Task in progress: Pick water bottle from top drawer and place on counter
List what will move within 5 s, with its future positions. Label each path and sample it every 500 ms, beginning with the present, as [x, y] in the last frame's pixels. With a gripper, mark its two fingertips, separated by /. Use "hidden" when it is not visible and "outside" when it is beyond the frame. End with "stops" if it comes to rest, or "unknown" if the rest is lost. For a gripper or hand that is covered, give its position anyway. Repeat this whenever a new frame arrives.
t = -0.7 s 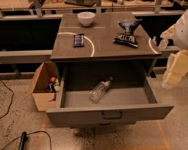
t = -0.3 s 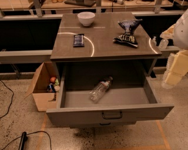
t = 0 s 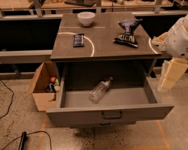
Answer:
robot gripper with yellow fingers: [152, 42]/[160, 91] [131, 52]/[147, 94] [120, 56]/[141, 96] [114, 58]/[139, 96] [108, 61]/[136, 96] [99, 64]/[130, 93] [94, 66]/[125, 91] [90, 69]/[121, 92] [86, 74]/[116, 94] [82, 79]/[111, 96] [85, 81]/[110, 97]

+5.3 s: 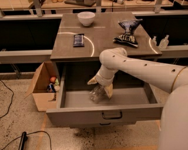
clear plastic water bottle: [101, 89] [101, 88] [107, 83] [113, 77] [118, 69] [123, 60] [120, 52] [113, 44] [106, 42] [100, 43] [98, 45]
robot gripper with yellow fingers: [88, 83]/[110, 98] [94, 87]/[106, 94] [100, 83]/[111, 90] [107, 77]/[117, 86] [111, 68]/[121, 77] [116, 59]/[125, 69] [112, 51]/[122, 61] [105, 43]/[115, 53] [99, 41]/[108, 50] [93, 39]/[106, 51] [88, 33]/[111, 55]

